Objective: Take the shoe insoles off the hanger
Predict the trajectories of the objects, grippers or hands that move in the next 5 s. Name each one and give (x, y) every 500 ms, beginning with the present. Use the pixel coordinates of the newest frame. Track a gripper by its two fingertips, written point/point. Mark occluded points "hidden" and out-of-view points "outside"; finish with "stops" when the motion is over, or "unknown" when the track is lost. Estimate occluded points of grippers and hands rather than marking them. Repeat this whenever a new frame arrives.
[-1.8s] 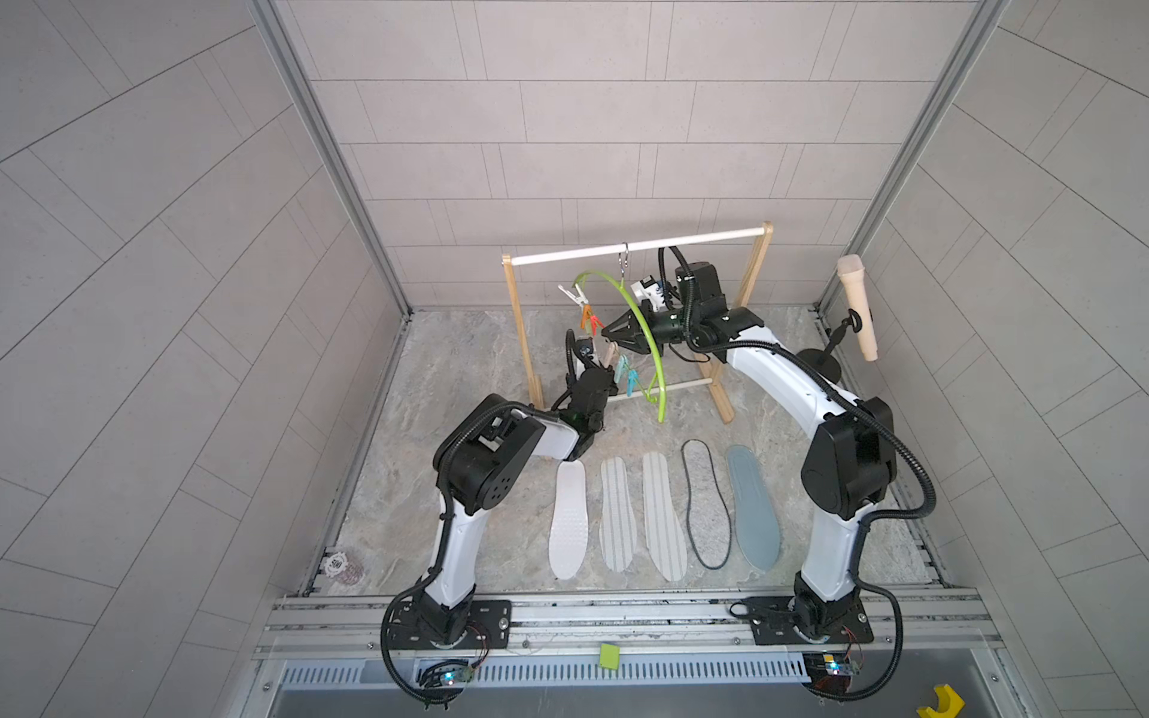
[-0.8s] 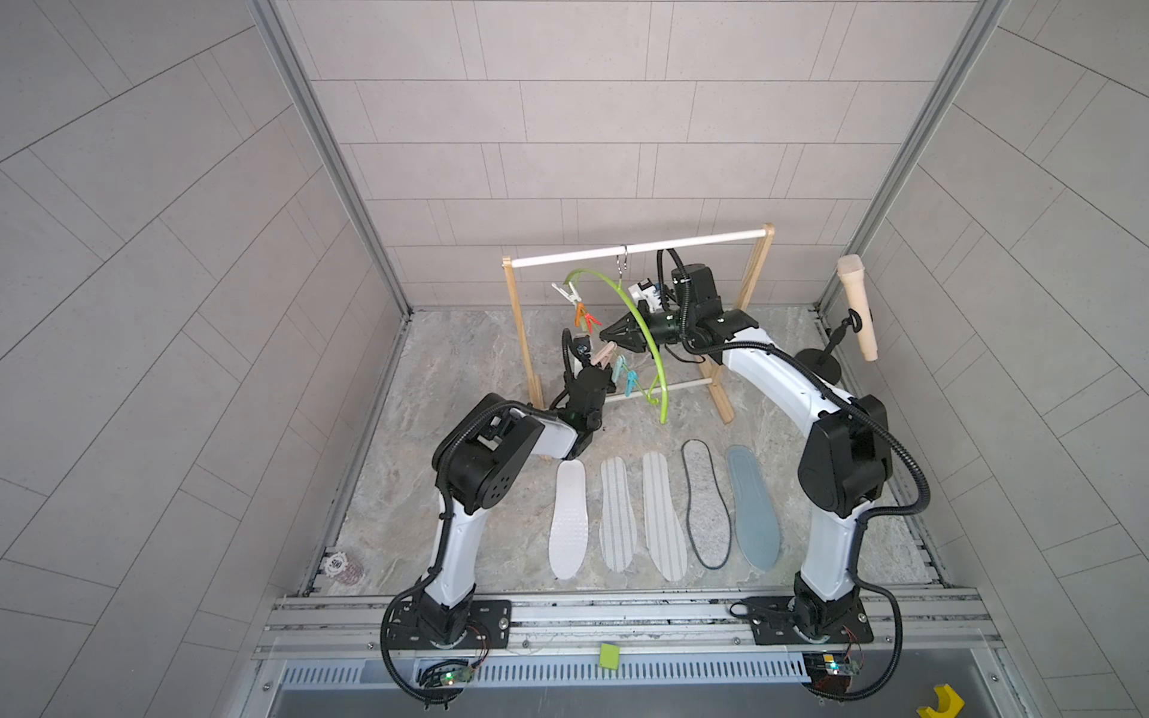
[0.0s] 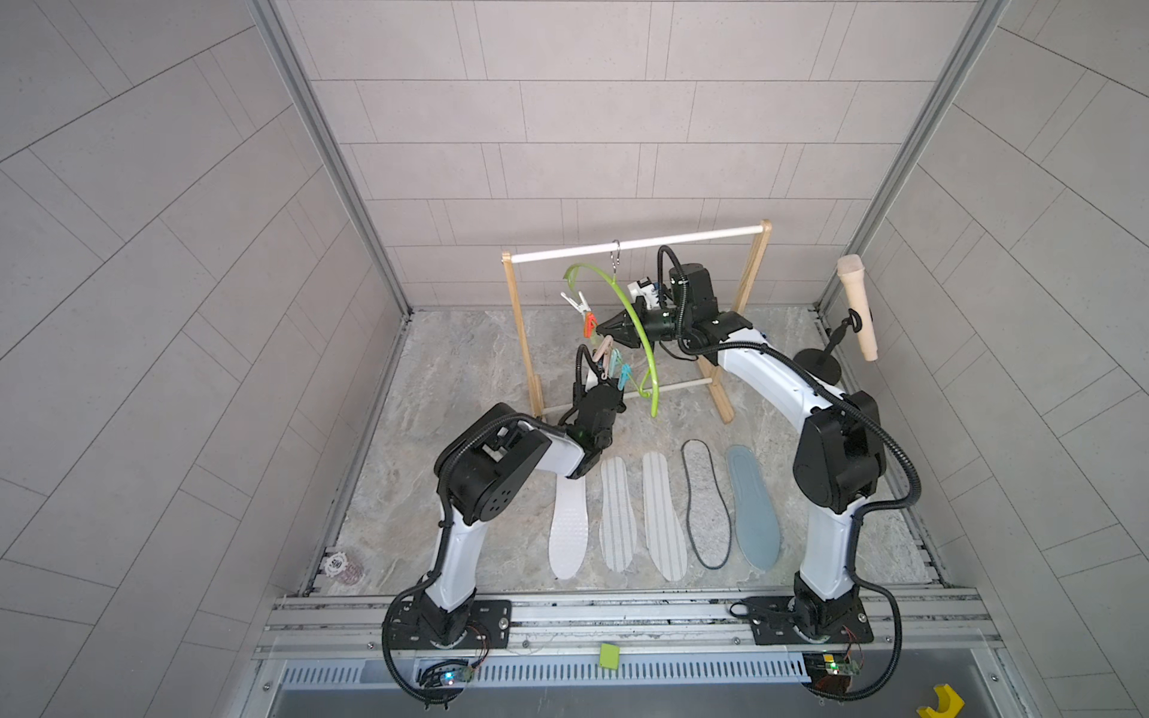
white and green insole: (589, 345) (592, 345) (564, 346) (567, 343) (618, 328) (600, 341) (601, 337) (595, 338) (584, 337) (576, 335) (569, 334)
left gripper: (589, 377)/(619, 381) (585, 379)/(616, 382) (562, 372)/(596, 375) (553, 363)/(587, 361) (553, 364)/(589, 361) (580, 361)/(616, 363) (586, 360)/(621, 363) (585, 353)/(615, 352) (578, 353)/(595, 351) (571, 357)/(579, 357) (562, 359)/(569, 359)
right gripper: (594, 327)/(598, 334) (605, 318)/(614, 332) (603, 300)/(614, 320) (598, 309)/(610, 325) (607, 311)/(619, 327) (612, 302)/(623, 320) (610, 298)/(622, 317) (603, 295)/(617, 314) (596, 295)/(610, 312) (591, 295)/(603, 311) (585, 293)/(598, 309)

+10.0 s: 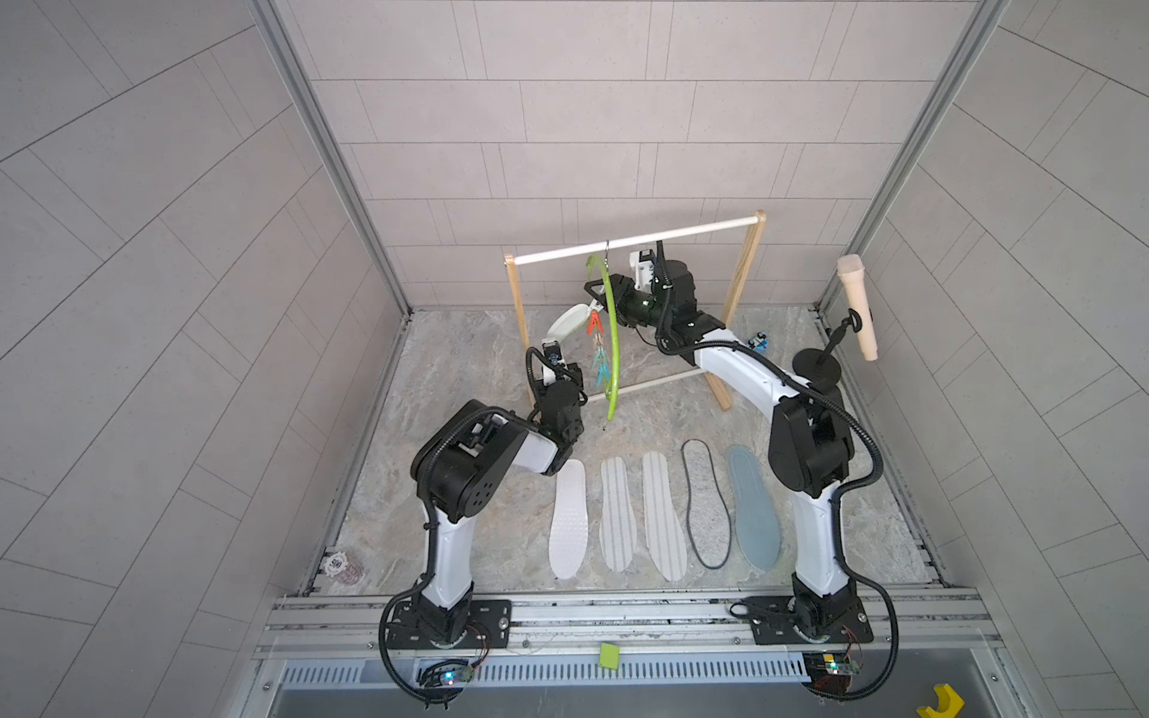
white and green insole: (562, 330) (562, 330) (562, 330) (540, 341) (542, 341) (549, 345) (565, 356) (563, 365) (573, 365) (585, 366) (592, 364)
green clip hanger: (605, 328) (617, 327) (608, 328) (606, 330) (592, 327) (597, 317) (603, 311) (612, 306) stops
left gripper: (549, 357)/(557, 357) (549, 357)/(557, 357) (549, 357)/(557, 357) (542, 364)/(549, 364) (542, 366)/(549, 366) (549, 372)/(556, 372) (567, 383)/(574, 383) (569, 383)/(576, 382) (579, 378)/(586, 381) (589, 378)/(595, 382) (595, 380)/(600, 384)
right gripper: (583, 285)/(594, 300) (591, 289)/(600, 302) (593, 290)/(601, 302) (592, 290)/(600, 301) (591, 284)/(601, 300) (593, 276)/(608, 296) (632, 297)/(649, 318) (707, 328)/(720, 347) (738, 351)/(741, 361) (631, 370)/(632, 378) (594, 366)/(596, 375)

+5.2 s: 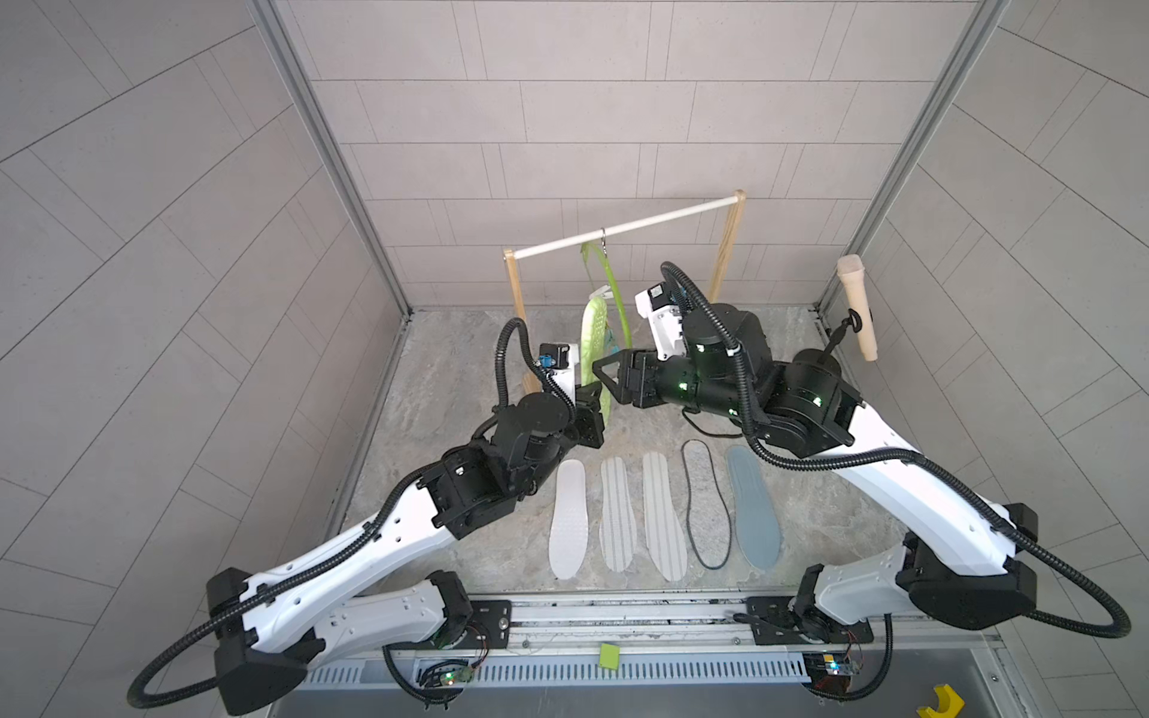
white and green insole: (594, 363) (593, 364) (584, 364) (584, 360) (622, 343) (664, 323) (636, 330) (616, 340) (595, 386) (557, 469) (530, 502)
left gripper: (596, 381)/(601, 384) (593, 382)/(599, 385) (589, 380)/(600, 385) (585, 379)/(610, 386) (589, 361)/(618, 369) (611, 325)/(615, 332) (623, 321)/(624, 328) (602, 321)/(604, 326) (587, 357)/(589, 363) (553, 439)/(555, 447) (530, 475)/(531, 482)
right gripper: (591, 363)/(592, 372) (579, 366)/(582, 373) (579, 362)/(580, 369) (589, 355)/(591, 363) (628, 331)/(630, 339) (676, 306)/(676, 313) (647, 309)/(648, 316) (627, 317)/(628, 325) (642, 321)/(644, 331) (684, 318)/(690, 333) (681, 334)/(690, 349)

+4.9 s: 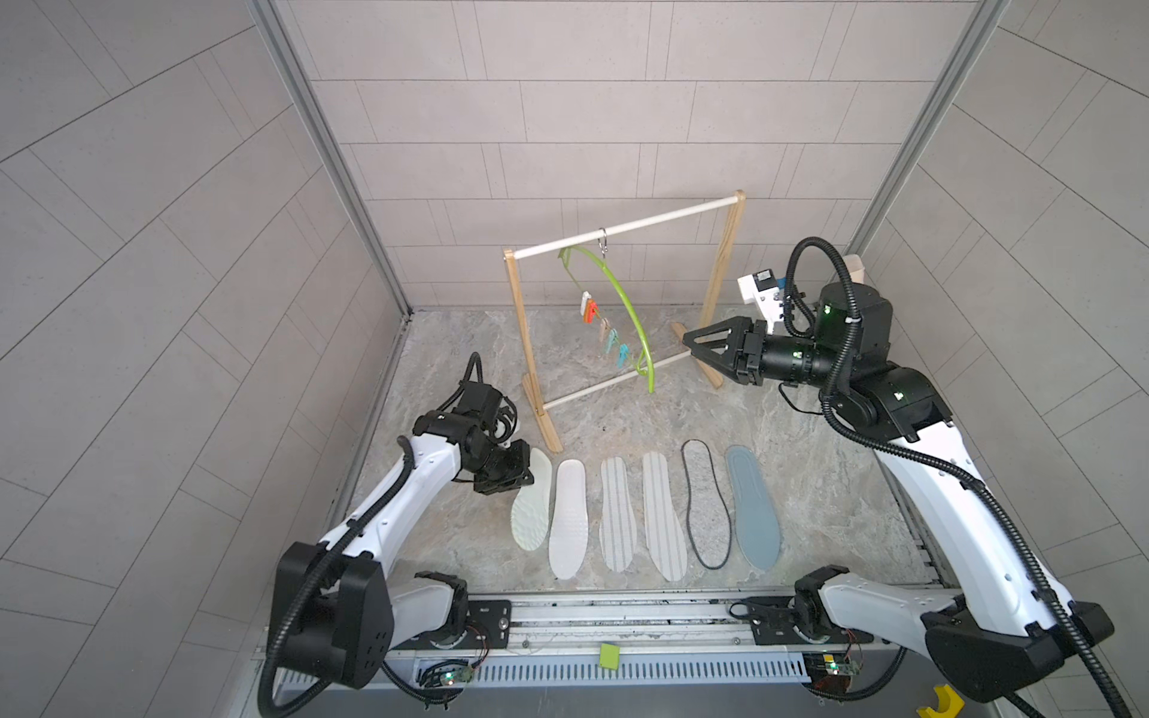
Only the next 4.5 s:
white and green insole: (531, 501) (524, 506) (525, 509) (521, 516) stops
left gripper: (531, 474)/(533, 481) (522, 477)/(524, 485) (525, 483)/(526, 493) (506, 484)/(523, 487) (465, 474)/(526, 456) (456, 420)/(490, 402) (438, 420)/(478, 418) (452, 416)/(494, 415) (456, 406)/(497, 404) (451, 404)/(494, 402)
right gripper: (682, 336)/(691, 350) (677, 328)/(686, 345) (679, 326)/(688, 342) (694, 321)/(703, 337) (715, 320)/(725, 336) (790, 388)/(812, 368) (776, 418)/(808, 407) (758, 413)/(801, 413) (743, 407)/(790, 407) (743, 407)/(790, 407)

